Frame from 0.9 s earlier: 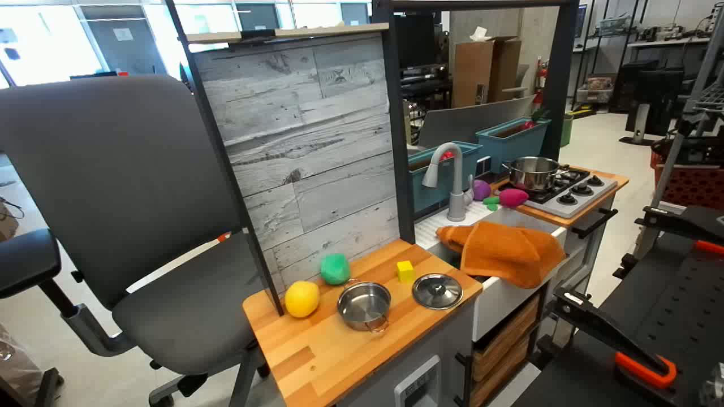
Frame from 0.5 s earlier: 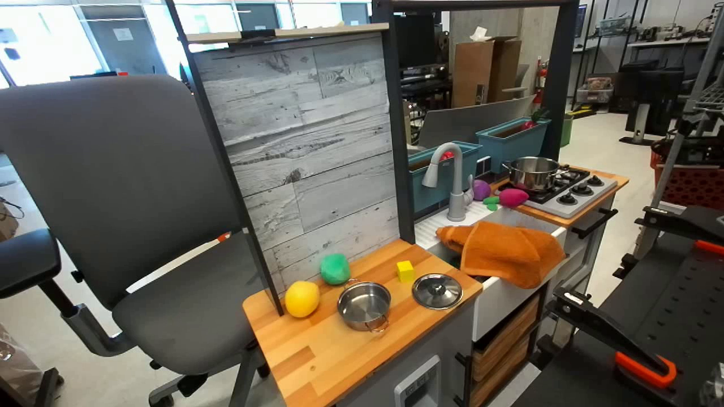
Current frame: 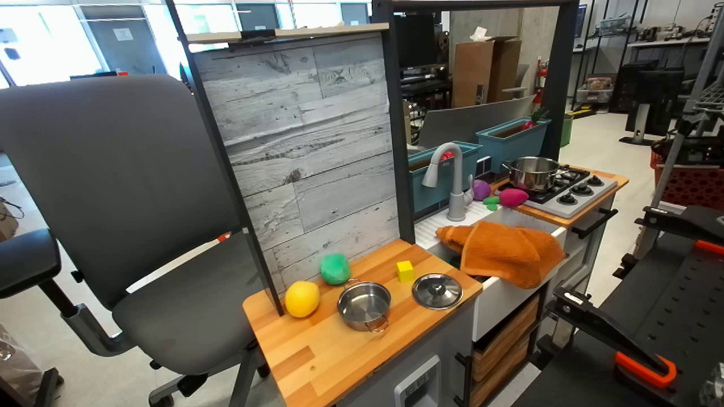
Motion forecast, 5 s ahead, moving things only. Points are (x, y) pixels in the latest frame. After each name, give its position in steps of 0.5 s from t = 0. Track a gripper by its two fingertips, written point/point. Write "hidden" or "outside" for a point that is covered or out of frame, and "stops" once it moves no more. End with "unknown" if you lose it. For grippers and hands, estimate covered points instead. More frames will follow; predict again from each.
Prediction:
gripper: outside outside (642, 18)/(649, 37) (533, 82)/(539, 100) (465, 151)/(450, 168) (424, 208)/(406, 231) (417, 217)/(394, 243) (404, 227)/(380, 253) (400, 247)/(377, 275) (424, 233)/(404, 268) (471, 178)/(459, 223)

